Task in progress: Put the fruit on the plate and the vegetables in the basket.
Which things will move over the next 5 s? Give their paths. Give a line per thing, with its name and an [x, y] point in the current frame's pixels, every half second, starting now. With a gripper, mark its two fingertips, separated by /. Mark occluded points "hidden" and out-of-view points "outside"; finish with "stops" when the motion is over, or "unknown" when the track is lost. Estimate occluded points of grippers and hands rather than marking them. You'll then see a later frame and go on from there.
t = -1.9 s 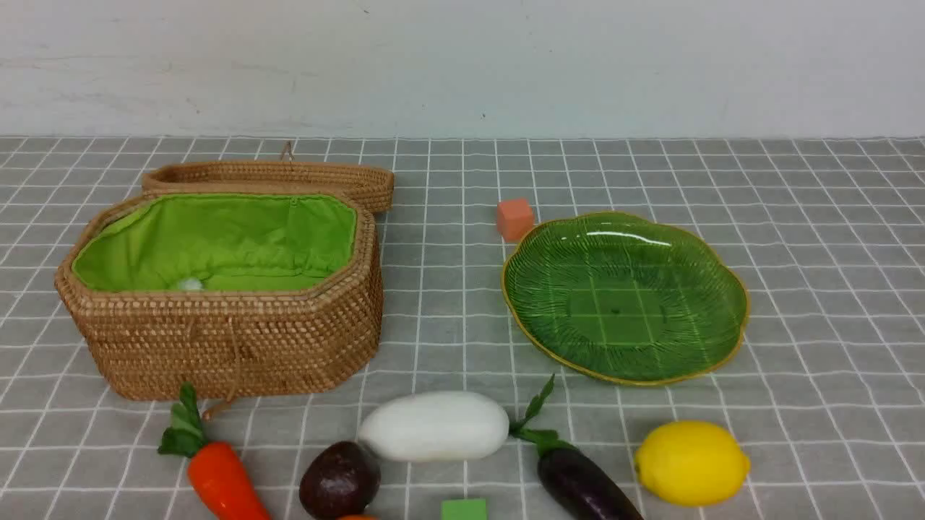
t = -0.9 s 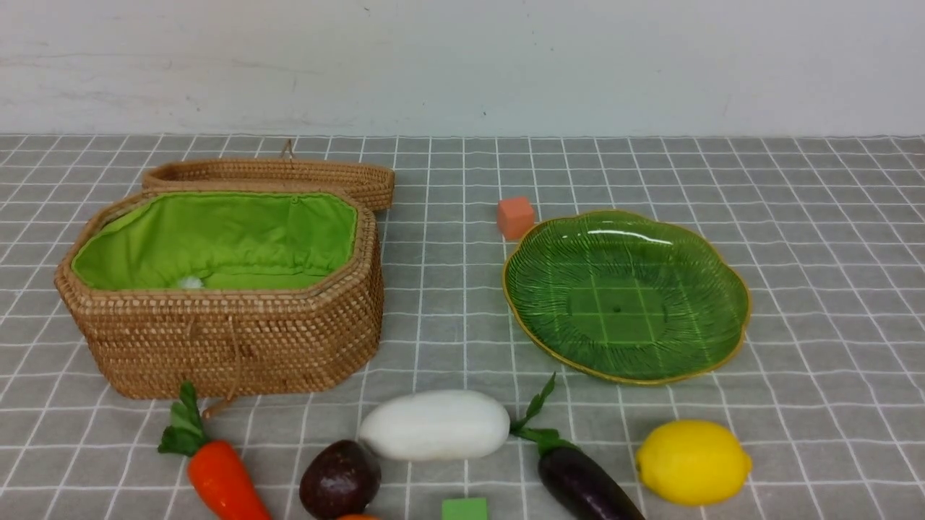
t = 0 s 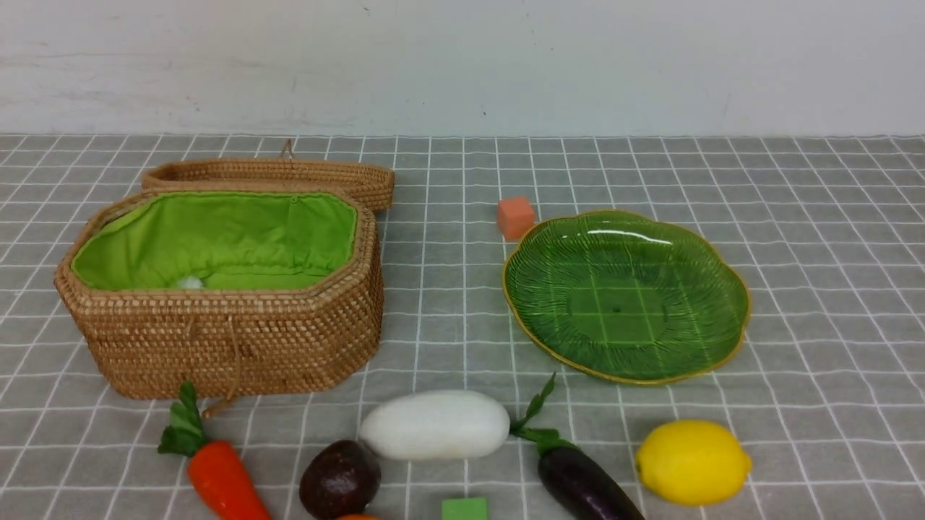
orange carrot with green leaves: [220, 474] [220, 474] [220, 474] [220, 474] [201, 464] [217, 363] [230, 283] [230, 283] [230, 283] hidden hidden
robot's left gripper: outside outside [116, 439]/[172, 408] [177, 499]/[254, 463] [174, 466]/[225, 441] [164, 153]/[196, 109] [171, 213]/[229, 157] [141, 233]/[219, 223] [400, 372]/[437, 427] [446, 378]/[464, 435] [442, 394]/[457, 445]

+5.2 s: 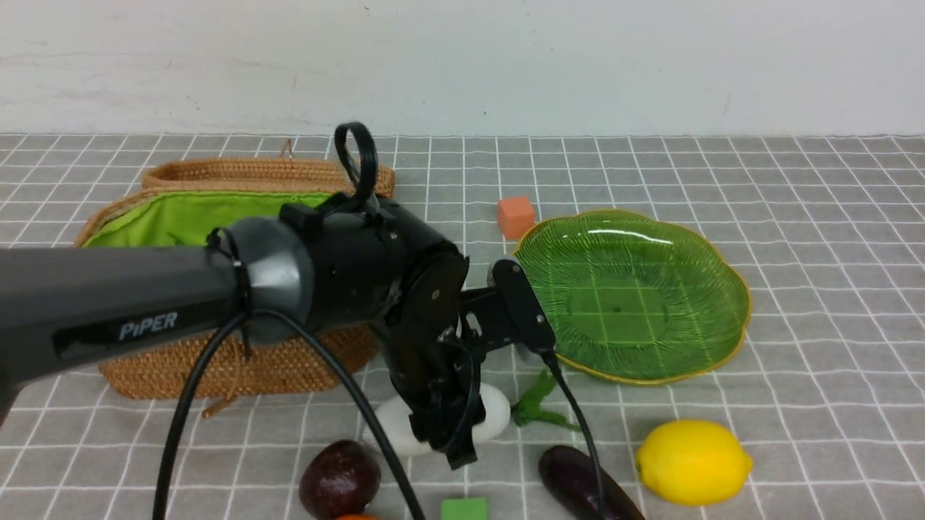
white radish with green leaves: [447, 419] [448, 433] [447, 429] [443, 406] [378, 168] [231, 193] hidden hidden hidden hidden hidden
round dark purple fruit: [340, 480] [340, 480] [340, 480] [340, 480] [340, 480] [340, 480] [340, 480] [340, 480] [340, 480] [337, 481] [393, 389]
robot's left gripper: [442, 389]/[458, 433] [451, 276]/[451, 276] [424, 334]/[450, 408] [429, 403]/[445, 457] [330, 126]/[364, 186] [196, 161]/[228, 221] [165, 172]/[224, 212] [197, 414]/[259, 408] [286, 461]/[371, 456] [306, 475]/[373, 470] [360, 386]/[428, 377]

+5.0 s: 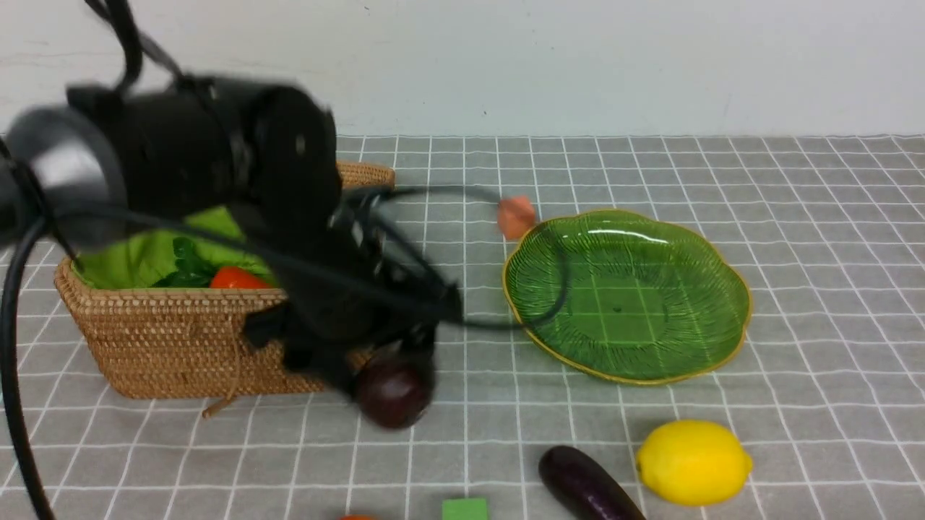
round dark purple fruit: [393, 389] [571, 254] [585, 280] [600, 298] [617, 284] [639, 272] [642, 270] [631, 275] stops
robot's left gripper: [360, 386]/[428, 377] [550, 257]/[605, 238] [556, 300]/[619, 282] [506, 153]/[558, 153] [126, 209]/[126, 209] outside outside outside outside stops

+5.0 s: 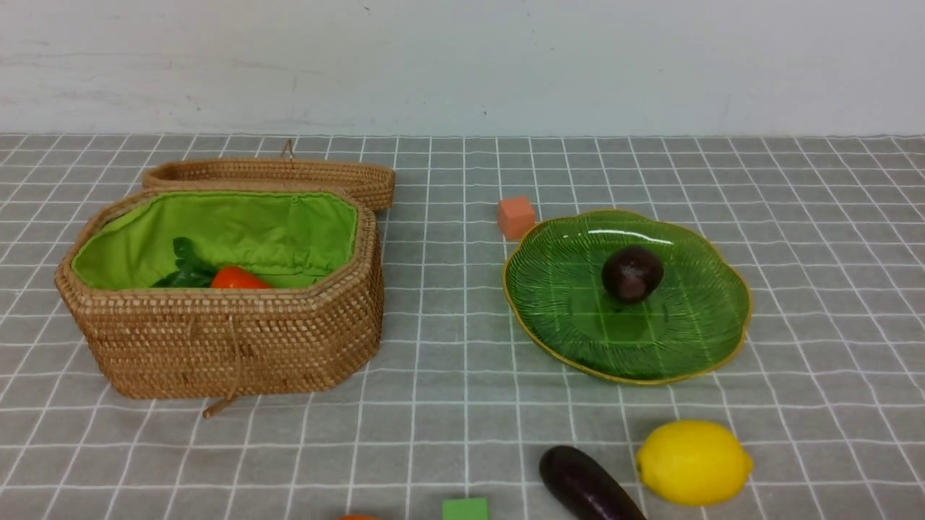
round dark purple fruit: [632, 274] [639, 279] [640, 280] hidden hidden [640, 280] [640, 280] hidden [659, 287] stops
orange mango: [358, 519] [358, 519] [358, 519] [363, 509] [393, 440] [424, 370] [541, 283] [591, 273] [580, 280] [580, 286] [587, 287]
robot's right gripper: outside outside [757, 371]/[792, 355] outside/[464, 488] outside outside [550, 289]/[608, 284] [564, 286]/[629, 287] [649, 296]/[715, 280] [731, 479]/[735, 402] [687, 504]/[676, 431]

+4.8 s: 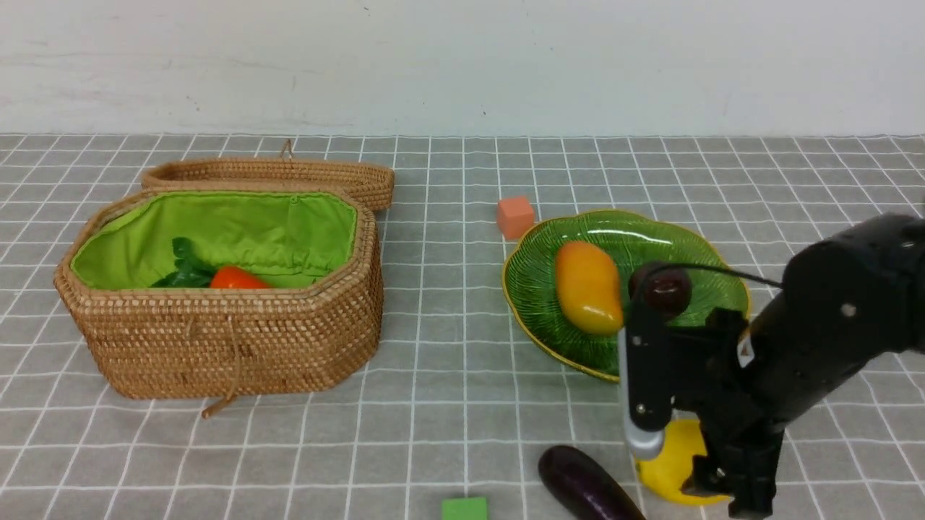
round dark purple fruit: [659, 290] [661, 289] hidden hidden [669, 276] stops
orange mango: [588, 287] [585, 287] [588, 289] [585, 289] [561, 273] [561, 273] [561, 273] [562, 274] [562, 274] stops
yellow lemon: [692, 462] [692, 469] [665, 286] [653, 337] [617, 319] stops
purple eggplant: [596, 493] [596, 493] [596, 493] [596, 493] [596, 493] [595, 491] [535, 438] [389, 310] [264, 216] [227, 264] [220, 273]
robot's right gripper: [692, 487]/[682, 409] [693, 502]/[684, 433] [640, 299]/[682, 265] [617, 312]/[673, 287] [618, 360]/[664, 330] outside/[628, 486] [559, 452]/[585, 420] [287, 108]/[323, 87] [218, 165]/[277, 112] [411, 180]/[416, 164] [801, 175]/[801, 175]

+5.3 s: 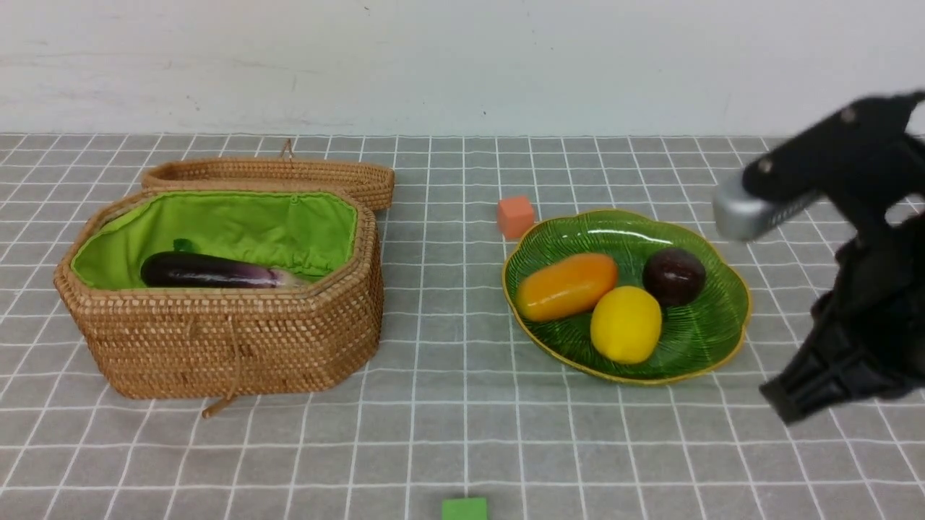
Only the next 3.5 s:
robot's right gripper: [817, 355]/[818, 355] [894, 283]/[896, 282] outside outside outside stops

